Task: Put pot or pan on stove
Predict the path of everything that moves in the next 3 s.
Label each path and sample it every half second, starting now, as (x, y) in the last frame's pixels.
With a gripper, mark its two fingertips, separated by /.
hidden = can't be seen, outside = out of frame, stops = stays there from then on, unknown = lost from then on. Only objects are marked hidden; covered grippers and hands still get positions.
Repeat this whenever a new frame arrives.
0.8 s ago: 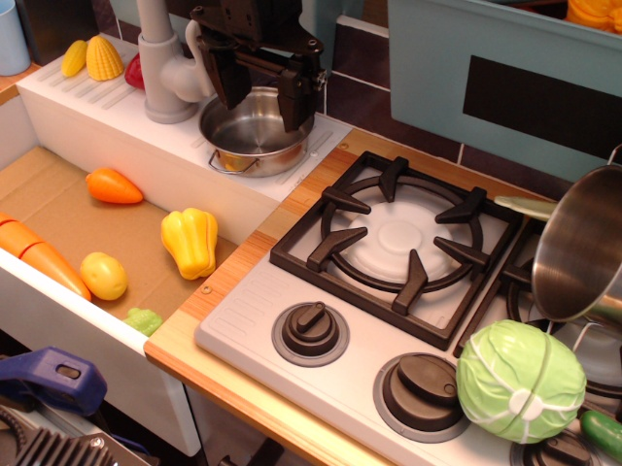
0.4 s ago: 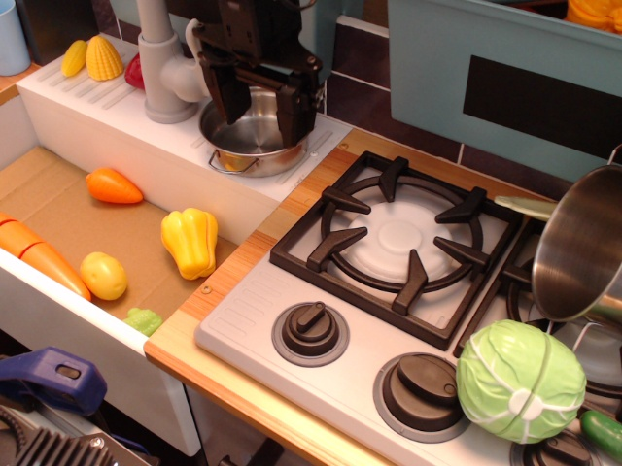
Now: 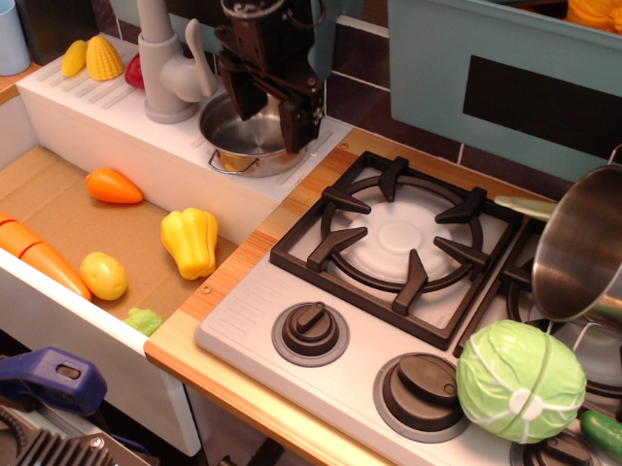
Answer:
small steel pot: (257, 132) (257, 132) (252, 129) (248, 127) (269, 118) (314, 146) (359, 173)
robot gripper: (246, 119)/(294, 152) (260, 132)/(303, 163) (264, 139)/(298, 163) (273, 141)/(292, 161) (313, 135)/(325, 149) (362, 162)/(375, 175) (412, 189)/(426, 200)

